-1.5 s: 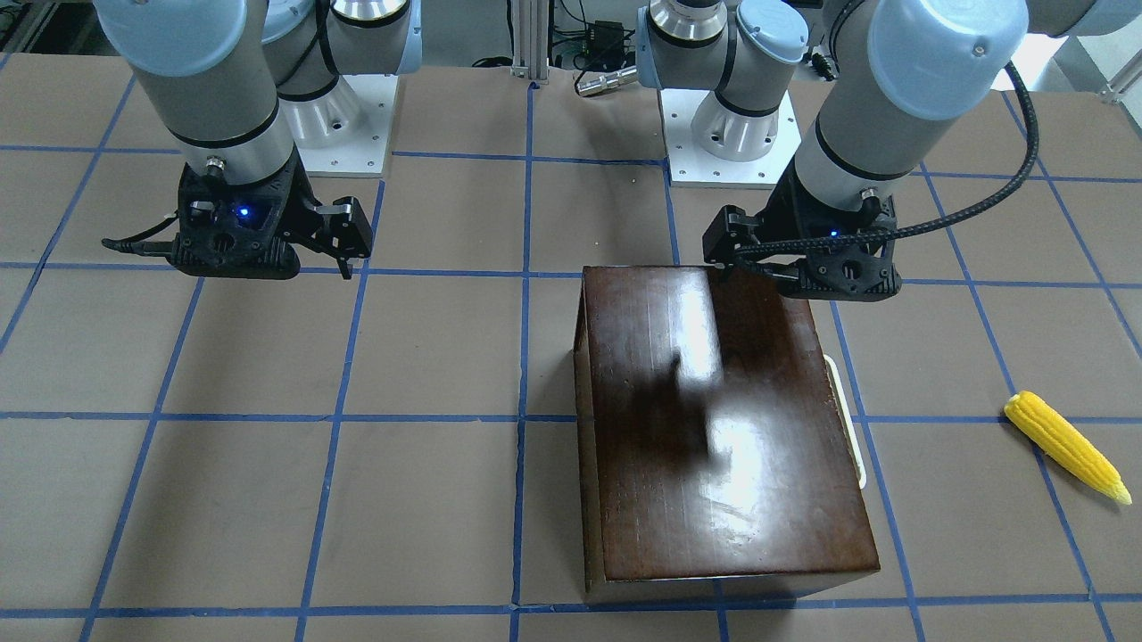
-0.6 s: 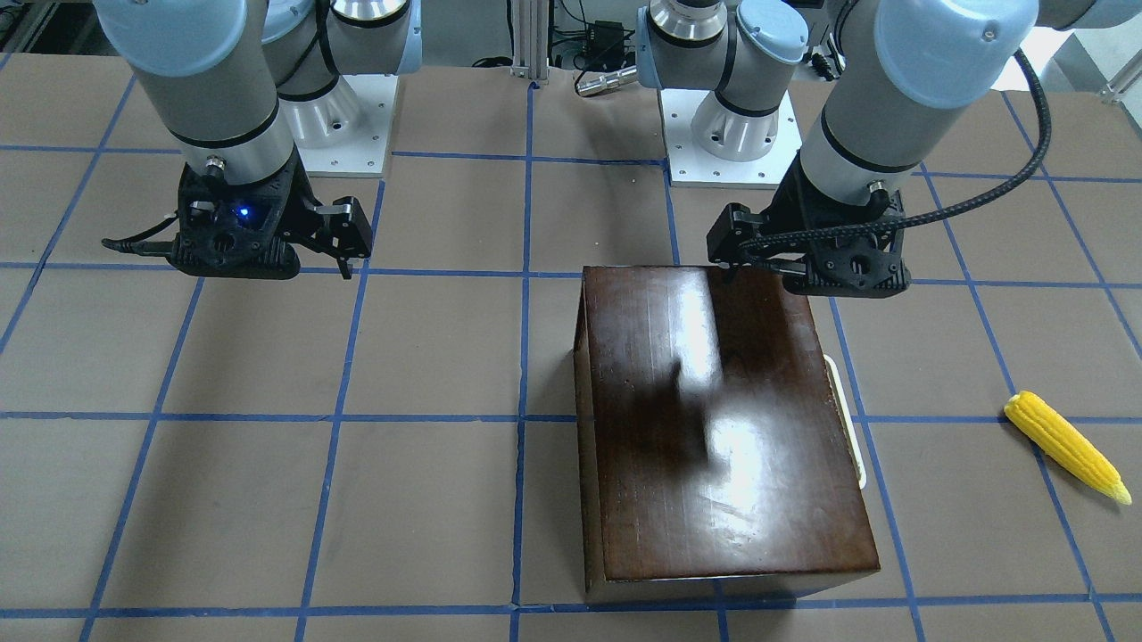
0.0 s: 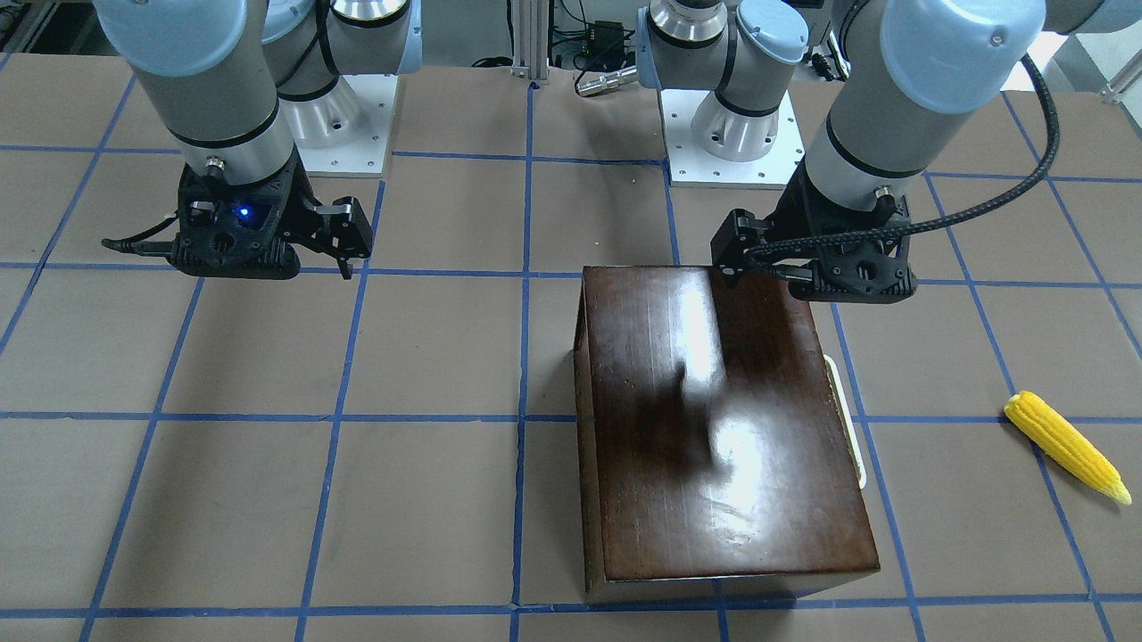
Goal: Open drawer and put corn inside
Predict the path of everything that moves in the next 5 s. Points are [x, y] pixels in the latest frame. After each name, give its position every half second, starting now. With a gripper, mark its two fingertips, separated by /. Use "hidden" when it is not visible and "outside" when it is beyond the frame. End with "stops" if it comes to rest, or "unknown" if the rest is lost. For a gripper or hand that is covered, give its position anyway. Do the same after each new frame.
robot's left gripper: [814, 284]/[730, 281] [821, 282]/[737, 280] [860, 286]/[777, 288] [962, 305]/[880, 309] [1022, 349]/[946, 342] [975, 402]/[910, 389] [932, 428]/[875, 411] [905, 441]/[853, 424] [890, 446]/[840, 429] [875, 444]/[828, 428] [868, 444]/[822, 428]

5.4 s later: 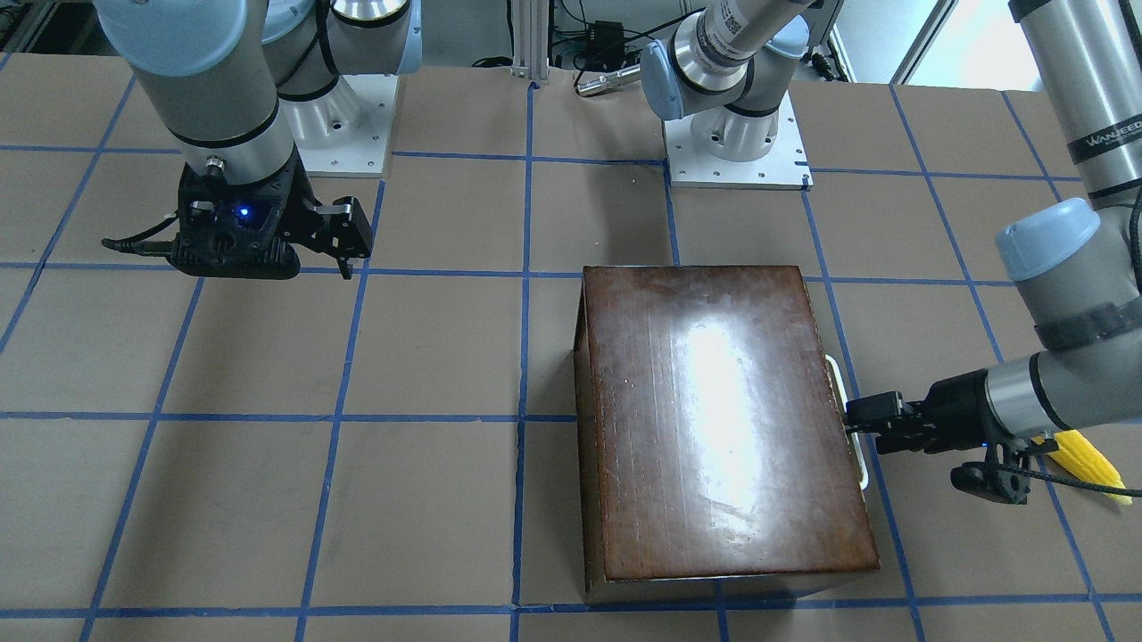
wooden drawer with white handle: [789, 426] [792, 426] [796, 426] [805, 426] [819, 426] [834, 426] [847, 426] [862, 427] [877, 428] [886, 429] [890, 430]
robot's left gripper: [873, 446]/[827, 430] [878, 449]/[832, 430] [883, 451]/[836, 431] [900, 454]/[853, 435] [916, 457]/[867, 438] [931, 458]/[882, 440] [944, 463]/[893, 444] [966, 463]/[916, 446] [977, 461]/[927, 445] [989, 456]/[939, 441] [1041, 450]/[984, 437]

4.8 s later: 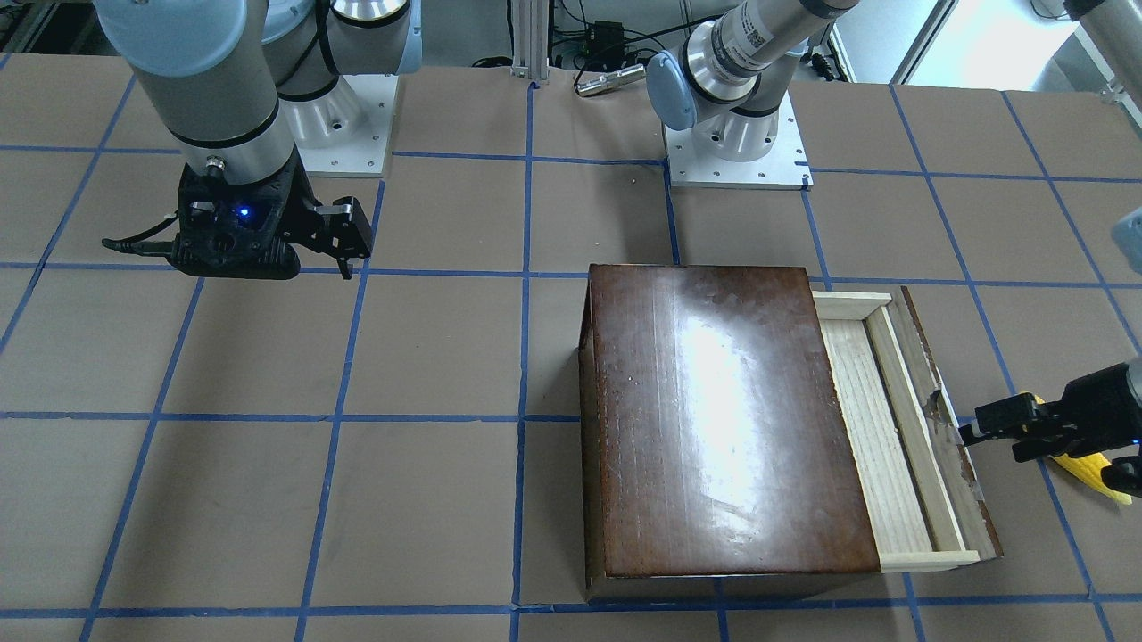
yellow corn cob: [1065, 446] [1065, 446] [1065, 446] [1065, 446] [1066, 446] [1073, 446] [1079, 446] [1091, 445] [1103, 433] [1077, 405] [1001, 414]
robot's left gripper: [1010, 454]/[957, 440] [1094, 433]/[1037, 431] [1113, 422]/[1069, 447] [1103, 419]/[1062, 449] [1098, 425]/[1056, 457] [1081, 431]/[1039, 460] [1064, 436]/[1044, 450] [1087, 440]/[1073, 448] [1113, 436]/[1095, 442] [1083, 398]/[1062, 402] [993, 402]/[970, 402]

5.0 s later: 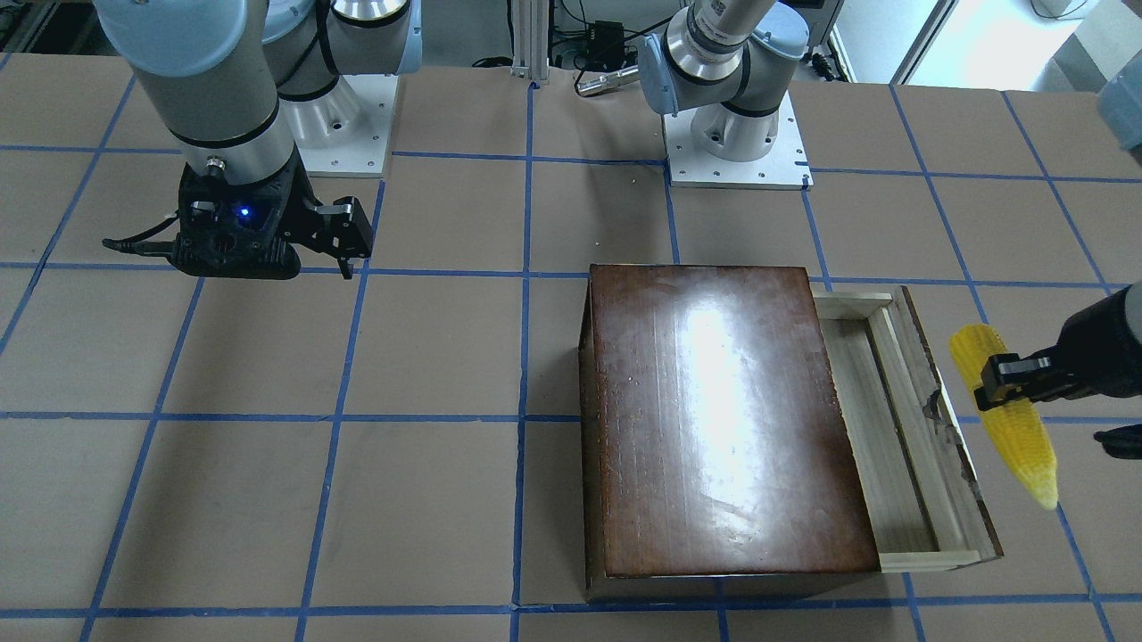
yellow corn cob: [1005, 414] [960, 422] [915, 431] [887, 438] [873, 444] stops
robot's left gripper: [1000, 401]/[977, 402] [935, 416]/[912, 414] [900, 419]/[882, 417] [885, 431]/[868, 428] [889, 436]/[856, 430] [921, 435]/[851, 423] [961, 409]/[881, 395] [896, 369]/[807, 352] [801, 329]/[714, 313] [786, 289]/[703, 274] [785, 271]/[704, 256]

